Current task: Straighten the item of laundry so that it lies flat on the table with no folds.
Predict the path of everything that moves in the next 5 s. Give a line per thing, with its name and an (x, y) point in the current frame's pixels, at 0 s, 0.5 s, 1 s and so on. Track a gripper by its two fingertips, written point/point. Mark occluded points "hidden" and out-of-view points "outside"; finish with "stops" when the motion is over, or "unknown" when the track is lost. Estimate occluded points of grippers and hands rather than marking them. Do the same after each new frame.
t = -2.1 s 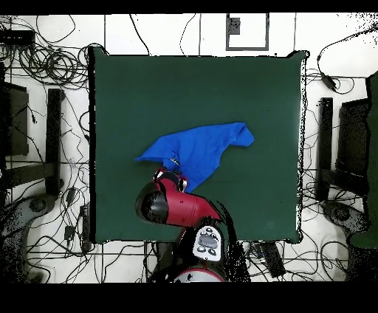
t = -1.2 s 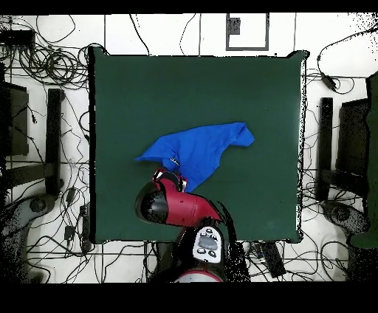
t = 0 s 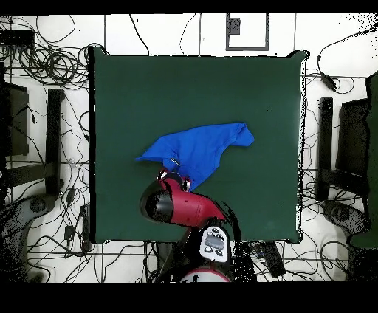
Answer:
gripper: (180, 170)/(185, 172) (178, 169)/(188, 174) (178, 169)/(188, 174) (178, 173)/(188, 177) (176, 179)/(186, 183) (178, 181)/(181, 182) (180, 181)/(180, 181) (180, 181)/(180, 181) (180, 178)/(180, 178) (178, 178)/(178, 178) (177, 175)/(177, 175)

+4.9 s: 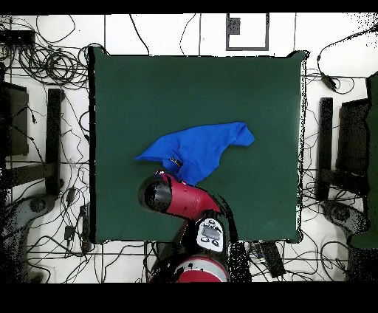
gripper: (177, 176)/(177, 176) (177, 174)/(177, 174) (175, 177)/(175, 177) (174, 177)/(174, 177) (173, 174)/(173, 174) (172, 173)/(172, 173) (170, 171)/(170, 171) (169, 166)/(169, 166) (170, 158)/(170, 158) (174, 152)/(174, 152) (174, 147)/(174, 147)

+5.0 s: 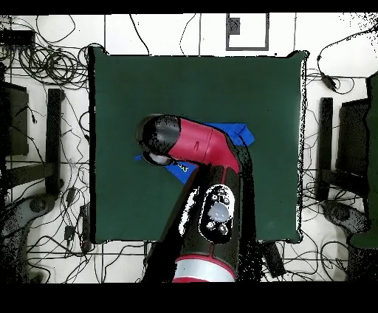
blue T-shirt: (194, 148) (193, 147) (193, 147) (192, 146) (192, 146) (192, 145) (191, 145) (191, 145) (191, 144) (189, 142) (187, 139)
gripper: (175, 148)/(175, 148) (169, 144)/(169, 144) (166, 142)/(166, 142) (166, 142)/(166, 142) (164, 141)/(164, 141) (161, 138)/(161, 138) (158, 136)/(158, 136) (158, 132)/(158, 132) (164, 130)/(164, 130) (168, 114)/(168, 114) (168, 104)/(168, 104)

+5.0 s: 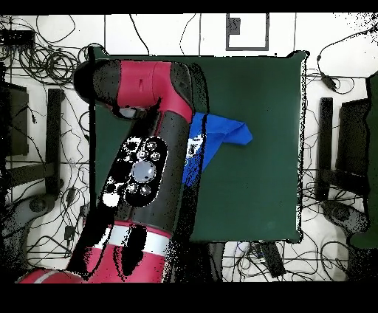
blue T-shirt: (187, 138) (183, 128) (183, 123) stops
gripper: (168, 103)/(168, 103) (166, 96)/(166, 96) (174, 85)/(174, 85) (172, 81)/(184, 86) (172, 80)/(184, 86) (172, 78)/(185, 83) (176, 77)/(188, 83) (175, 81)/(188, 87) (176, 88)/(188, 94) (174, 95)/(185, 100) (173, 99)/(184, 105)

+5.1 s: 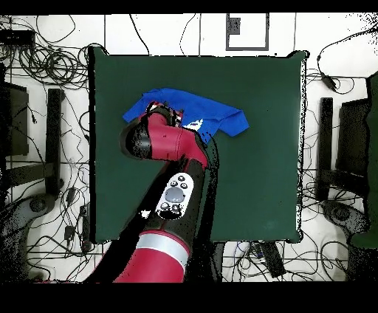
gripper: (173, 100)/(184, 105) (170, 104)/(180, 109) (169, 109)/(179, 115) (169, 117)/(179, 123) (172, 122)/(182, 128) (170, 123)/(180, 129) (169, 125)/(179, 130) (170, 129)/(180, 133) stops

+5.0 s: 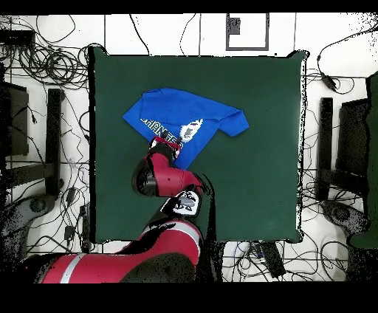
blue T-shirt: (182, 122) (182, 122) (182, 122) (182, 123) (182, 124) (182, 125) (182, 125) (182, 125) (182, 127) (182, 130) (182, 131)
gripper: (170, 130)/(180, 135) (169, 131)/(180, 135) (169, 132)/(179, 136) (169, 134)/(179, 138) (169, 138)/(179, 142) (169, 140)/(179, 144) (169, 140)/(179, 144) (169, 141)/(179, 145) (169, 144)/(179, 148) (169, 147)/(180, 151) (170, 150)/(180, 154)

